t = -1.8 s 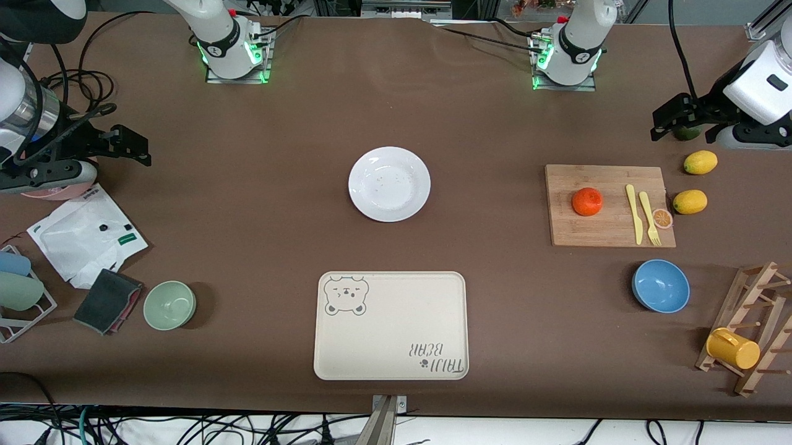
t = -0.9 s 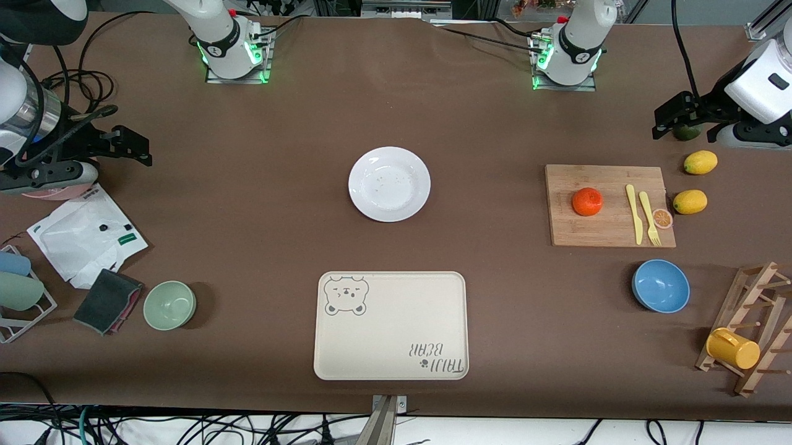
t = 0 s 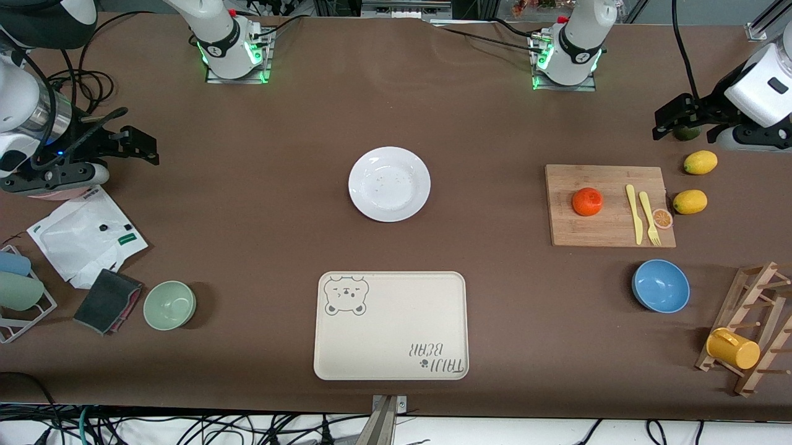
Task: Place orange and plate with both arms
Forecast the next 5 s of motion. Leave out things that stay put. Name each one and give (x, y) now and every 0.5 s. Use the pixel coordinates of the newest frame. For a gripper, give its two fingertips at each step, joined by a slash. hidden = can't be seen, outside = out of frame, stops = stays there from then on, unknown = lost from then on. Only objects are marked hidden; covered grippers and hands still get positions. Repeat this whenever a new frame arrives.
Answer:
orange: (588, 201) (588, 201) (588, 201) (588, 201) (588, 201) (588, 201) (588, 201) (584, 199) (531, 182) (456, 168) hidden
robot's left gripper: (656, 135)/(705, 137) (645, 143)/(694, 146) (622, 163)/(666, 167) (589, 196)/(625, 200) (572, 201)/(605, 205) (575, 201)/(607, 207) (575, 201)/(601, 206) (571, 199)/(599, 205) (518, 181)/(548, 184) (445, 165)/(474, 165) (399, 167)/(424, 163)

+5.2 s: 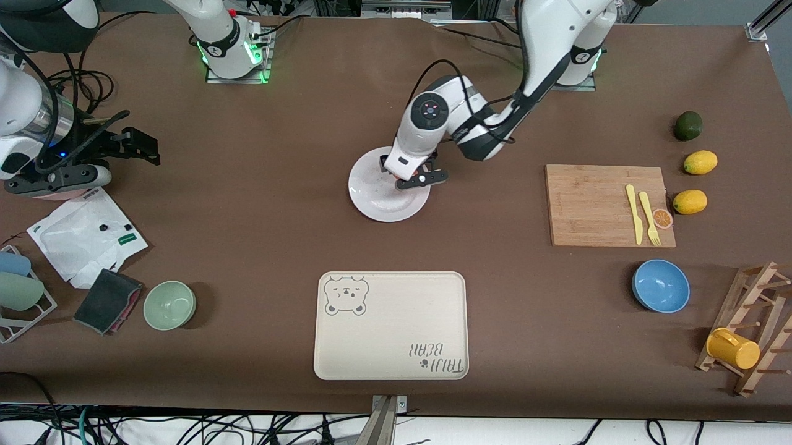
robot's left gripper: (390, 169)/(414, 164) (381, 184)/(405, 177) (378, 191)/(408, 182) (418, 195)/(453, 189) (506, 198)/(547, 203) (588, 170)/(633, 181) (651, 157)/(701, 165) (660, 148)/(713, 156) (657, 140)/(708, 147) stops
robot's right gripper: (110, 169)/(157, 161) (110, 169)/(157, 161) (110, 169)/(157, 161) (111, 169)/(158, 161) (133, 166)/(179, 158) (166, 173)/(209, 164) (216, 180)/(251, 172) (278, 186)/(303, 176) (305, 187)/(322, 176) (327, 190)/(343, 178) (339, 193)/(352, 183)

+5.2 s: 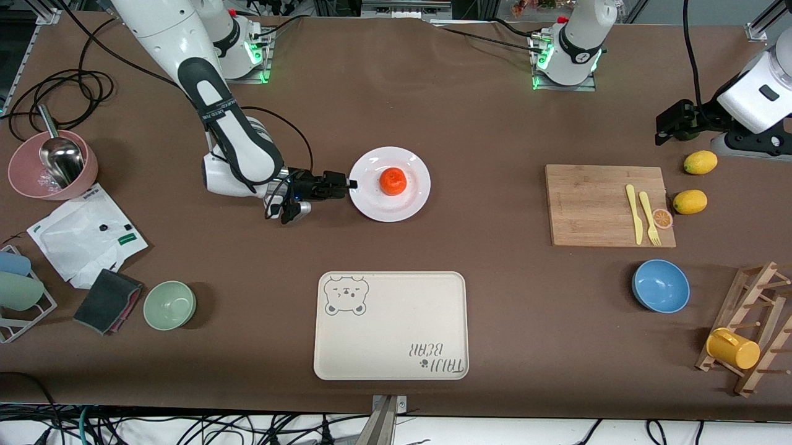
orange: (392, 182) (392, 182) (392, 182) (393, 182) (396, 185) (401, 197) (407, 246) (398, 275) (390, 304) stops
white plate: (389, 184) (389, 184) (389, 184) (390, 184) (393, 187) (397, 200) (403, 248) (395, 277) (386, 305) stops
robot's right gripper: (344, 193)/(356, 184) (350, 192)/(358, 186) (356, 191)/(362, 186) (359, 189)/(361, 188) (361, 188)/(361, 188) (365, 202)/(365, 202) (369, 246)/(369, 246) (359, 295)/(360, 295) (351, 304)/(352, 304) stops

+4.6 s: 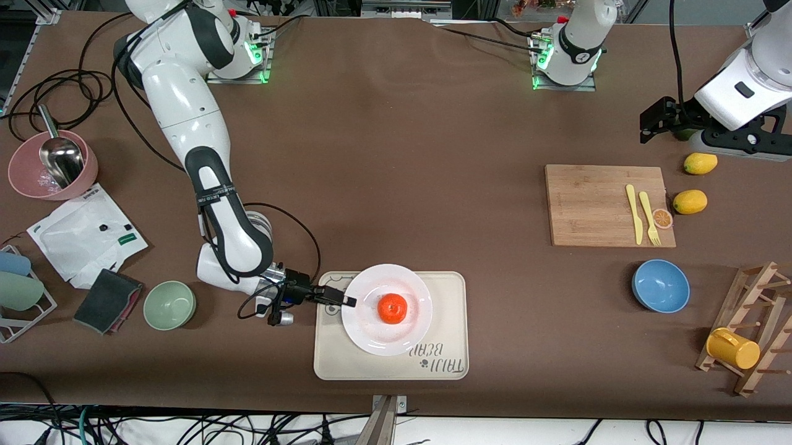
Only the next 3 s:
robot's right gripper: (350, 303)/(357, 302) (344, 301)/(354, 298) (331, 277)/(344, 272) (279, 238)/(296, 229) (195, 208)/(226, 193) (120, 167)/(165, 153) (102, 159)/(149, 146)

